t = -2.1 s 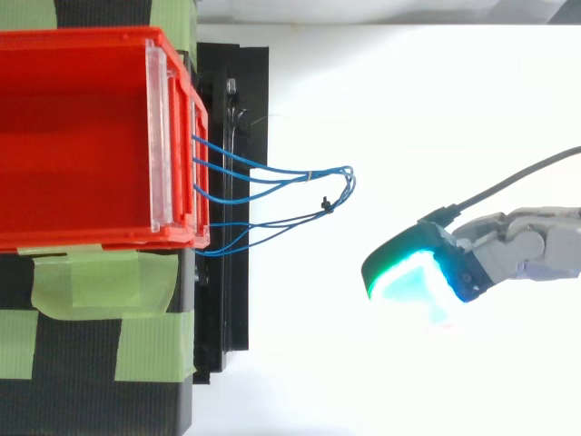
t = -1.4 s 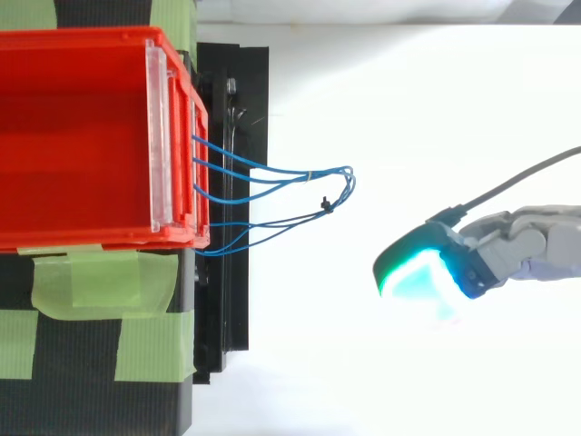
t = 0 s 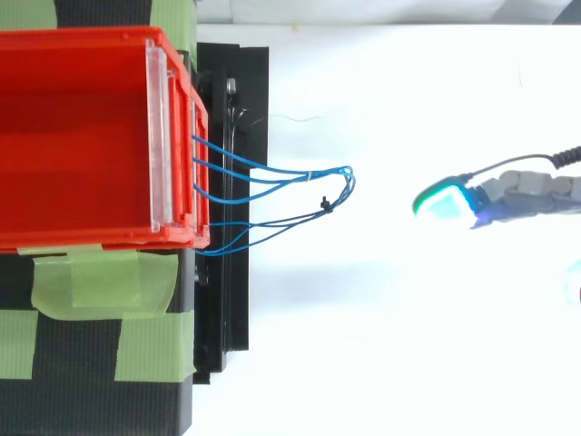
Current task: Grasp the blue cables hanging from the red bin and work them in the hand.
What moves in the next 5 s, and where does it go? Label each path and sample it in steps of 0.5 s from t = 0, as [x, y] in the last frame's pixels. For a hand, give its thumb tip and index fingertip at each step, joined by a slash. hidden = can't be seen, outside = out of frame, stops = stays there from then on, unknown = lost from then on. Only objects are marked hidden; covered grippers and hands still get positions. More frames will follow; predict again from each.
blue cable bundle: [271, 193] [271, 193] [271, 193] [271, 193] [269, 206] [286, 227] [322, 225] [335, 201] [338, 170] [341, 140] [342, 111]
robot hand with glowing fingertips: [574, 295]/[425, 216] [557, 248]/[357, 165] [512, 217]/[318, 132] [446, 238]/[276, 147] [407, 279]/[247, 178] [394, 302]/[237, 201] [409, 309]/[252, 212] [414, 281]/[273, 206] [411, 239]/[302, 200] [406, 194]/[325, 185] [394, 136]/[324, 138]

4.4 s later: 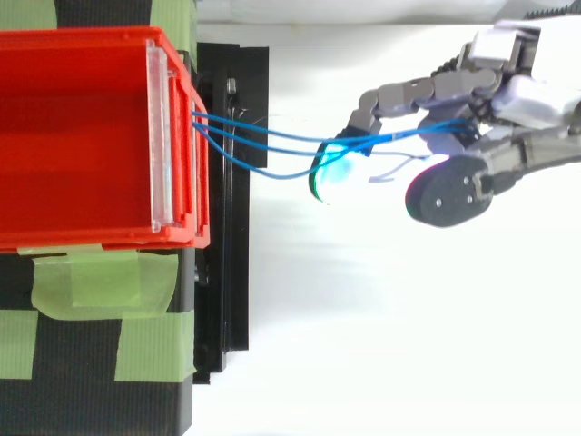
blue cable bundle: [340, 145] [341, 117] [342, 88] [343, 66] [344, 68] [345, 70] [345, 75] [343, 80] [339, 80] [338, 78] [337, 74]
robot hand with glowing fingertips: [409, 205]/[325, 194] [396, 148]/[324, 147] [384, 90]/[323, 100] [370, 44]/[322, 62] [350, 46]/[318, 63] [329, 49]/[314, 63] [327, 54]/[317, 72] [333, 60]/[318, 78] [337, 68]/[315, 81] [330, 72]/[316, 83] [324, 70]/[316, 79]

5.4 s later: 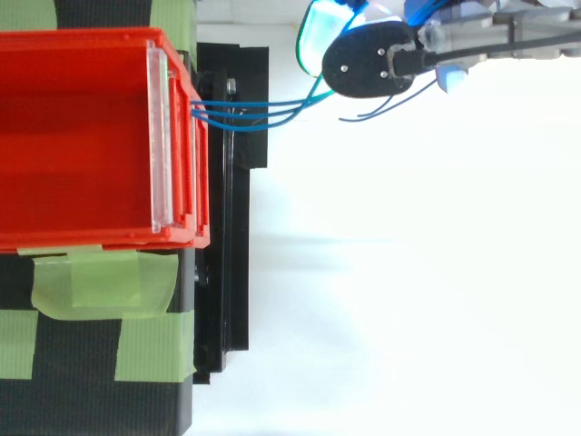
blue cable bundle: [336, 74] [329, 64] [334, 62] [349, 73] [358, 85] [356, 97] [355, 105] [358, 93] [353, 88] [346, 84] [339, 81]
robot hand with glowing fingertips: [325, 70]/[312, 71] [330, 44]/[309, 62] [330, 75]/[307, 36] [344, 98]/[315, 74] [356, 114]/[324, 103] [364, 122]/[335, 121] [370, 126]/[346, 133] [369, 109]/[362, 125] [354, 95]/[353, 110] [336, 81]/[339, 94] [318, 68]/[324, 78]

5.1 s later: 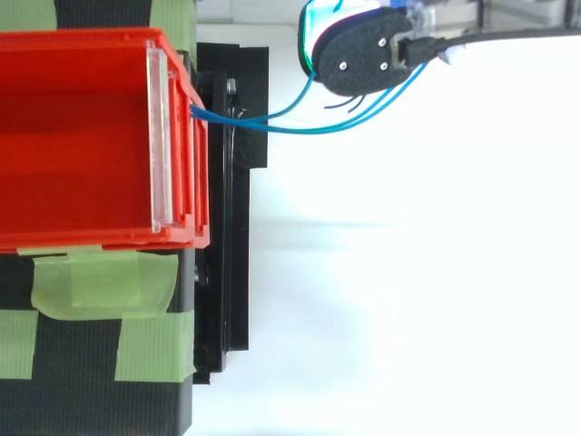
robot hand with glowing fingertips: [314, 65]/[321, 74] [288, 55]/[300, 62] [267, 46]/[285, 51] [271, 52]/[291, 53] [277, 58]/[298, 60] stops

